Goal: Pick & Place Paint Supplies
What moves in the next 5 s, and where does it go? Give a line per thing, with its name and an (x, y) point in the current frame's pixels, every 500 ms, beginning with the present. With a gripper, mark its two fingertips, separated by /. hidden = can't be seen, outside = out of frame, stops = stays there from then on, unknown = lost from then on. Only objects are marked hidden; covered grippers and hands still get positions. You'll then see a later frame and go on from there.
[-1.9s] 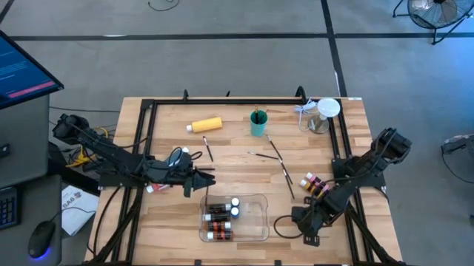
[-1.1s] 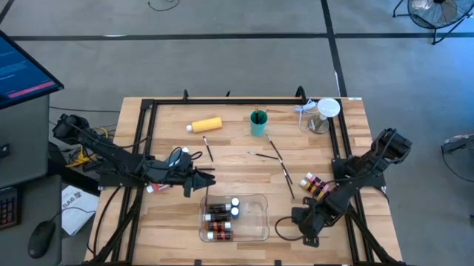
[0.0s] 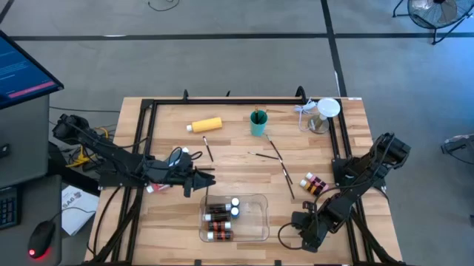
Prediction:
thin black paintbrush: hidden hidden hidden hidden (318, 233) hidden (278, 166) (271, 117) (260, 100) (262, 108) (263, 112)
robot's left gripper: (214, 179)/(215, 181) (214, 179)/(214, 181) (214, 179)/(214, 181) (214, 179)/(214, 181) (214, 179)/(214, 181) (214, 179)/(214, 181) (214, 179)/(214, 181) (214, 168)/(215, 170) (214, 154)/(216, 155) stops
robot's right gripper: (301, 235)/(301, 230) (304, 236)/(304, 230) (305, 235)/(305, 230) (306, 231)/(306, 229) (304, 229)/(304, 229) (290, 207)/(290, 207) (275, 168)/(275, 168) (269, 107)/(269, 107) (258, 87)/(258, 87) (262, 95)/(262, 95) (267, 100)/(267, 100)

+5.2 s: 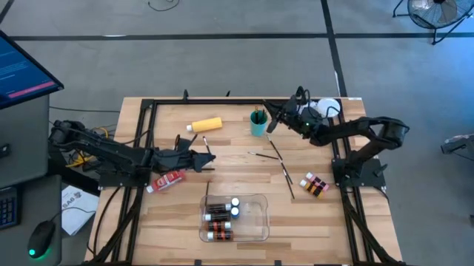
black paintbrush with tan bristles: (275, 147) (275, 147) (275, 147) (275, 147) (275, 147) (275, 147) (275, 147) (274, 149) (274, 154) (272, 156) (272, 157)
thin black paintbrush: (264, 155) (264, 155) (264, 155) (264, 155) (264, 155) (264, 155) (264, 155) (264, 155) (263, 158) (259, 162) (258, 164)
robot's right gripper: (264, 102)/(264, 102) (261, 104)/(262, 103) (262, 101)/(265, 98) (276, 100)/(277, 97) (278, 144)/(281, 142) (280, 138)/(284, 136) (276, 140)/(280, 138) (272, 147)/(276, 145) (268, 160)/(271, 157) (267, 170)/(269, 167) (254, 159)/(256, 156)

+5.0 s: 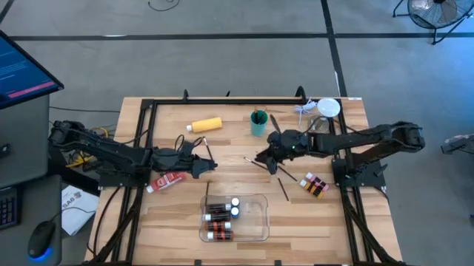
robot's left gripper: (215, 162)/(216, 163) (226, 144)/(226, 147) (234, 135)/(235, 136) (236, 141)/(235, 143) (194, 106)/(193, 106) (159, 71)/(159, 71) (129, 144)/(129, 144) (149, 144)/(149, 144) (151, 149)/(151, 149) (151, 154)/(151, 154) (161, 155)/(161, 155)
robot's right gripper: (254, 159)/(256, 156) (257, 140)/(259, 137) (260, 131)/(262, 128) (264, 133)/(266, 130) stops

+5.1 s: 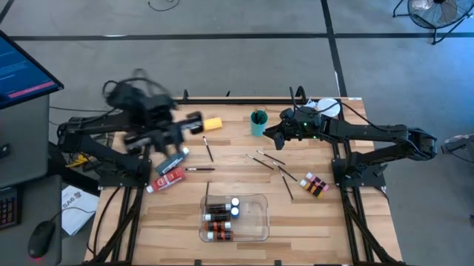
robot's left gripper: (180, 156)/(180, 156) (233, 164)/(233, 164) (242, 170)/(242, 170) (248, 161)/(248, 161) (241, 152)/(241, 152) (233, 157)/(233, 157) (234, 153)/(235, 153) (235, 155)/(235, 155) (236, 155)/(236, 155) (240, 162)/(240, 162) (242, 165)/(242, 165)
robot's right gripper: (263, 133)/(265, 130) (262, 140)/(263, 138) (261, 145)/(262, 142) (270, 156)/(274, 149) (272, 158)/(276, 152) (269, 163)/(271, 159) (264, 154)/(266, 151) (273, 159)/(276, 155) (263, 156)/(265, 152) (261, 152)/(263, 148) (259, 155)/(260, 151)

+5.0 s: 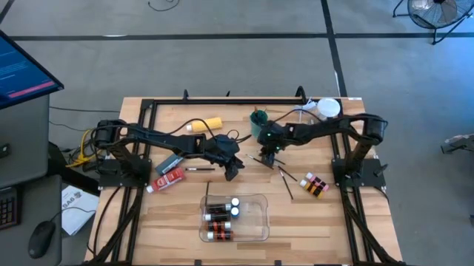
robot's left gripper: (242, 165)/(242, 165) (242, 165)/(242, 165) (242, 165)/(242, 165) (242, 164)/(242, 164) (243, 164)/(243, 164) (243, 163)/(243, 163) (243, 163)/(243, 163) (242, 165)/(242, 165) (238, 168)/(238, 168) (236, 155)/(236, 155) (231, 135)/(231, 135)

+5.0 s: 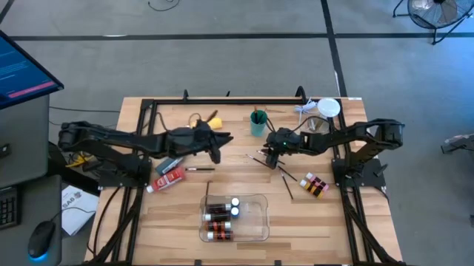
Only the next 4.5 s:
thin black paintbrush: (287, 185) (287, 185) (283, 189) (280, 192) (280, 191) (282, 189) (285, 186) (289, 184) stops
robot's left gripper: (231, 135)/(231, 135) (227, 132)/(227, 132) (222, 151)/(222, 151) (222, 146)/(222, 146) stops

